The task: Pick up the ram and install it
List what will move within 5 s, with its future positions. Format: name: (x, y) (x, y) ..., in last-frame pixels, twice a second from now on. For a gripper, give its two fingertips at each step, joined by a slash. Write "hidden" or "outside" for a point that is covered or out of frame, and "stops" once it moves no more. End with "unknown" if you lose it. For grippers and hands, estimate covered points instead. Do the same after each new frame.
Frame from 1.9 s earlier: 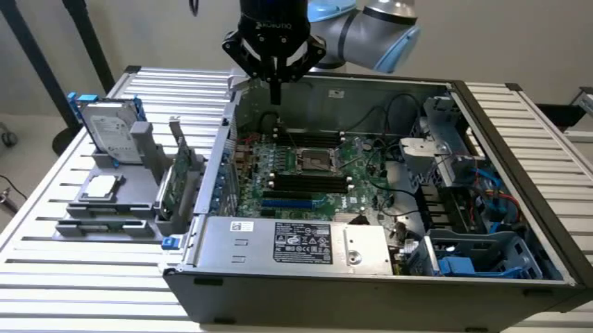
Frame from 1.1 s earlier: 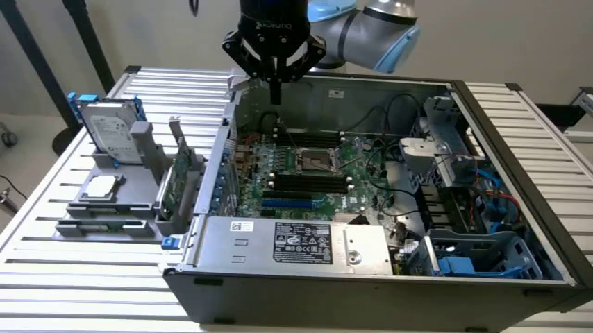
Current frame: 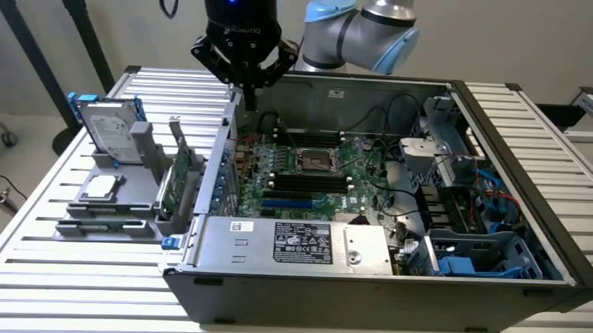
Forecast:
gripper: (253, 107)/(252, 107) (236, 108)/(235, 108) (219, 109)/(219, 109) (202, 110)/(202, 110) (186, 112)/(185, 112) (169, 114)/(168, 114) (152, 116)/(151, 116) (135, 118)/(135, 118) (118, 121)/(118, 121) (102, 124)/(102, 124) (86, 127)/(86, 127)

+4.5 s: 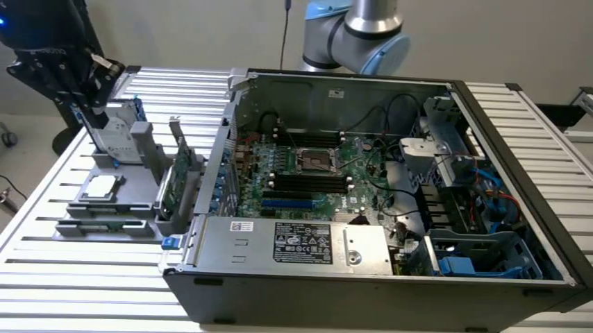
gripper: (102, 124)/(102, 124) (86, 127)/(86, 127) (74, 130)/(74, 130) (70, 136)/(69, 136) (67, 141)/(67, 141) (68, 143)/(68, 143) stops

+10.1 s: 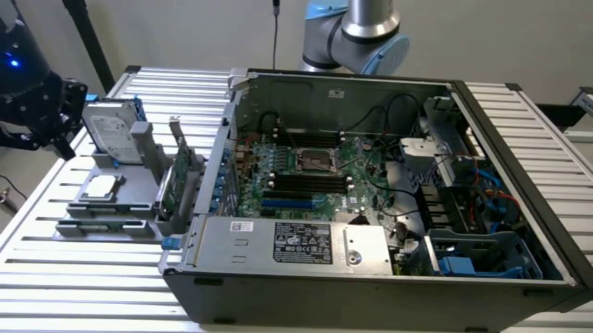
gripper: (67, 155)/(67, 156) (68, 157)/(67, 157) (68, 159)/(68, 159) (70, 161)/(70, 161) (75, 162)/(74, 163) (77, 165)/(77, 165) (79, 169)/(78, 169) (82, 172)/(81, 174) (88, 171)/(79, 184) (91, 174)/(80, 191) (93, 178)/(82, 195)

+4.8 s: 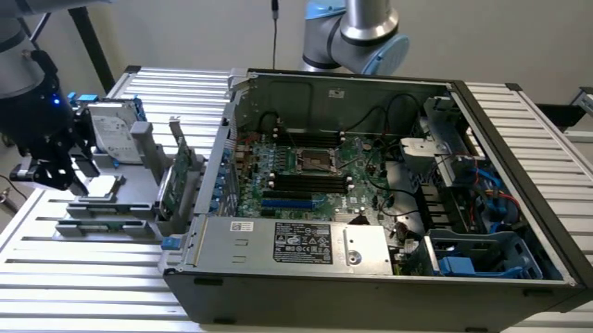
gripper: (92, 177)/(82, 193) (93, 181)/(83, 198) (94, 186)/(84, 203) (95, 191)/(85, 208) (96, 195)/(87, 212) (97, 199)/(88, 216) (99, 202)/(91, 219) (101, 206)/(93, 223) (102, 209)/(94, 226) (103, 212)/(94, 229) (103, 215)/(94, 232)

